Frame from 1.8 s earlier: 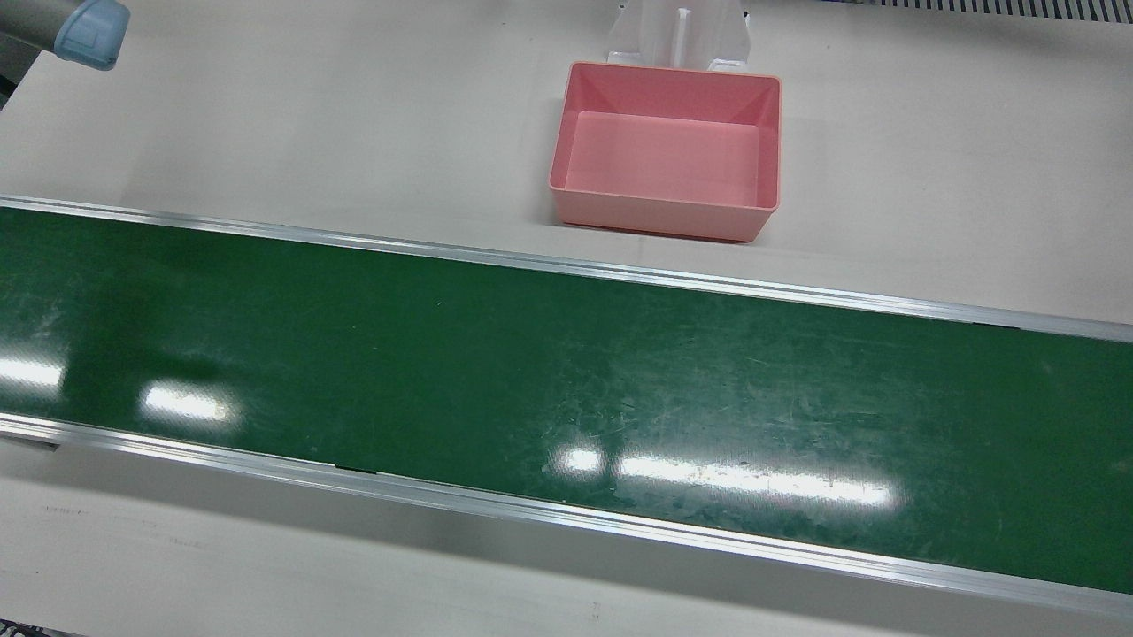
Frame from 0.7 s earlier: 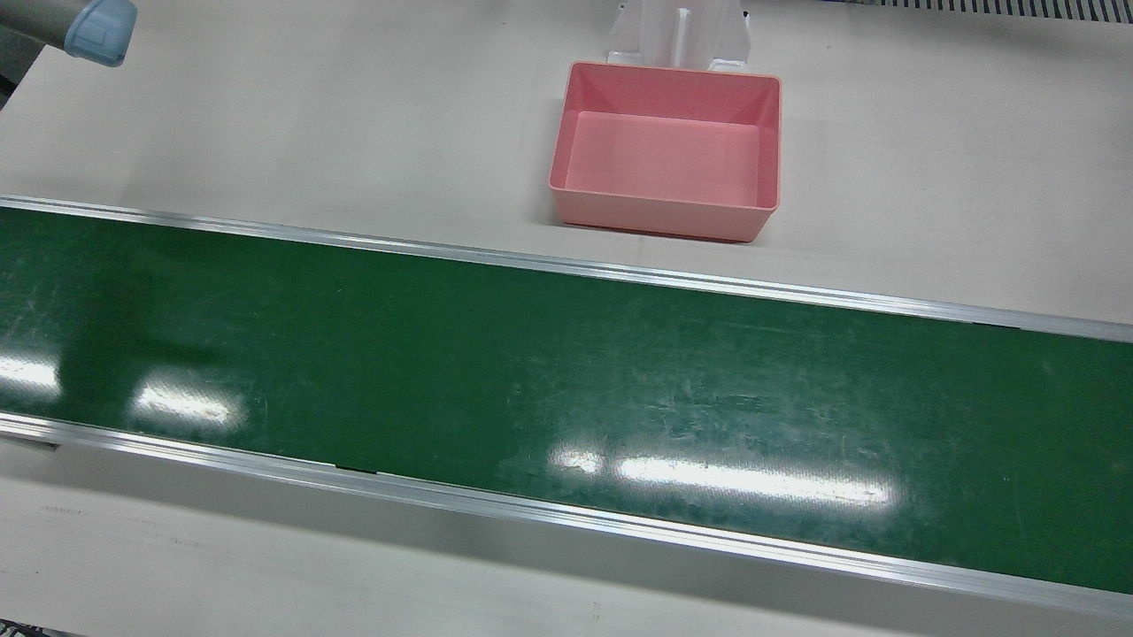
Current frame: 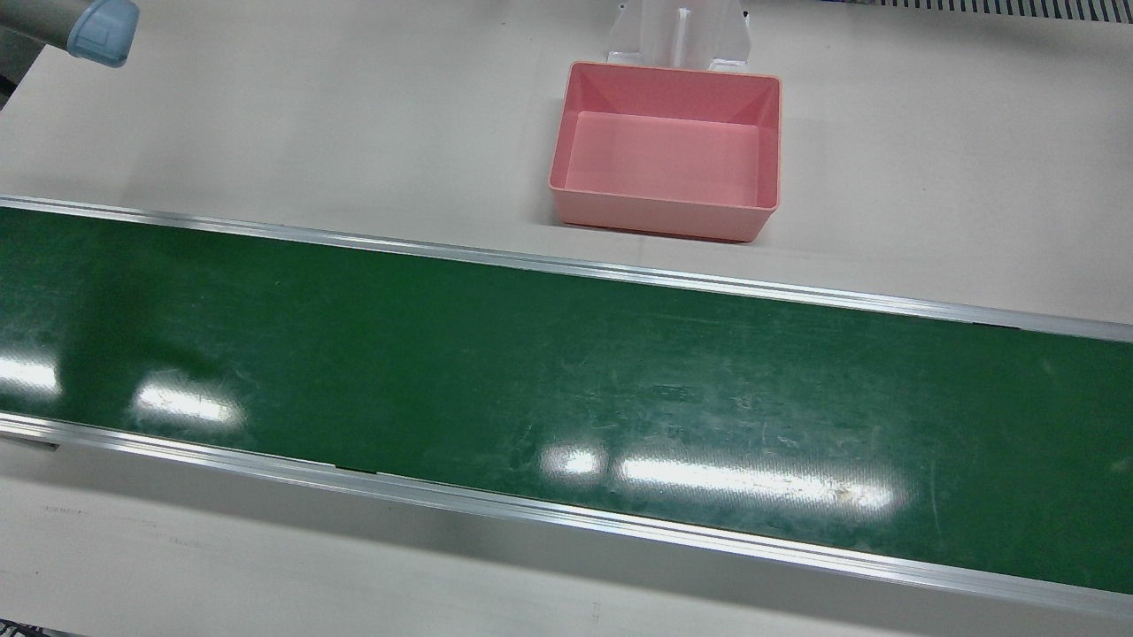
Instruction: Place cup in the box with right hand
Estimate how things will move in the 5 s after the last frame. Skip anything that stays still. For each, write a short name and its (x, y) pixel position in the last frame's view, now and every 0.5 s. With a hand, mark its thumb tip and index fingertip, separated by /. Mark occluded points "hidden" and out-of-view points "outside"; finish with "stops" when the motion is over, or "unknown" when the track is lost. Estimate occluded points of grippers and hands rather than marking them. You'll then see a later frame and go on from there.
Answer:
light blue plastic cup: hidden hidden hidden hidden hidden hidden (1032, 467) (971, 458) (904, 447) (837, 436) (769, 426)

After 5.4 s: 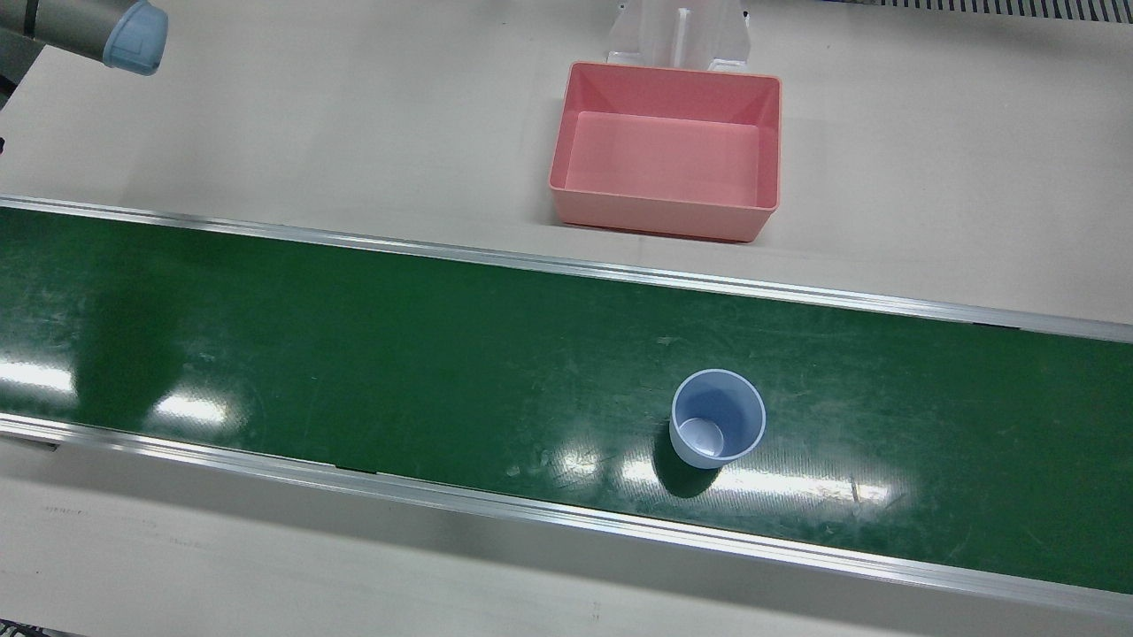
light blue plastic cup: (715, 418) (655, 410) (590, 401) (525, 392) (463, 383) (403, 375) (343, 367) (287, 359) (231, 352) (176, 344) (131, 337)
five-fingered robot hand: outside outside outside outside outside outside outside outside outside (92, 284)/(24, 403) (165, 264)/(93, 409)

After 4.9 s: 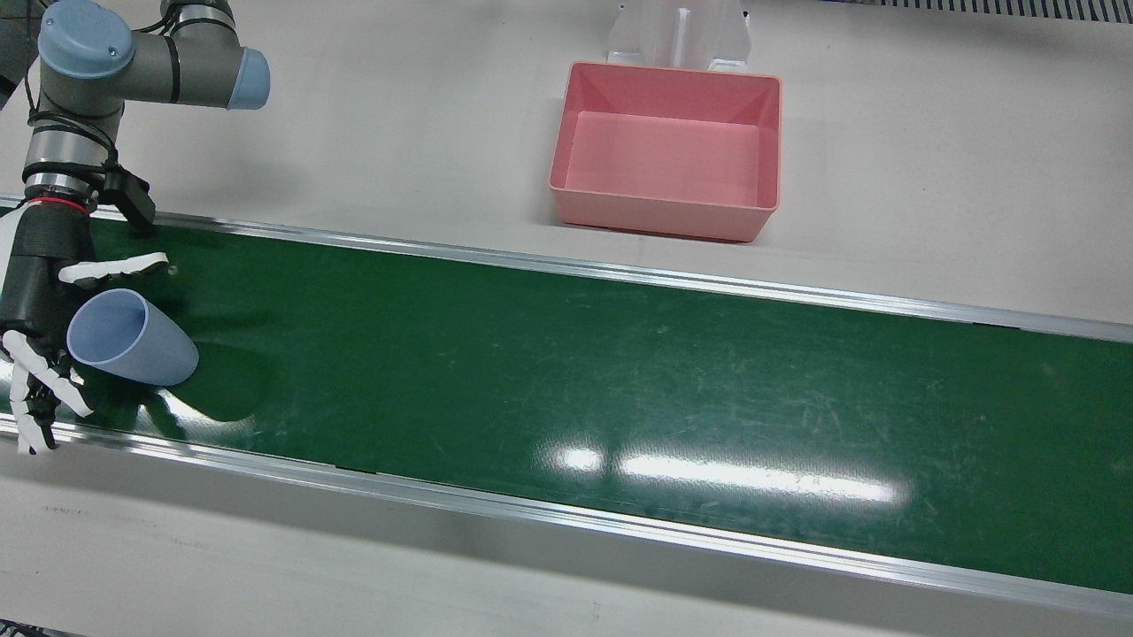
light blue plastic cup: (133, 338) (119, 331) (106, 325) (216, 215) (342, 92) (474, 72) (607, 81) (625, 99) (630, 119) (634, 136) (619, 130)
five-fingered robot hand: (165, 258)/(88, 412) (167, 293)/(115, 394) (170, 327)/(142, 375) (270, 218)/(268, 257) (382, 92)/(405, 126) (498, 64)/(528, 98) (615, 65)/(647, 99) (632, 75)/(666, 113) (637, 86)/(674, 129) (631, 93)/(669, 140) (500, 61)/(531, 98)

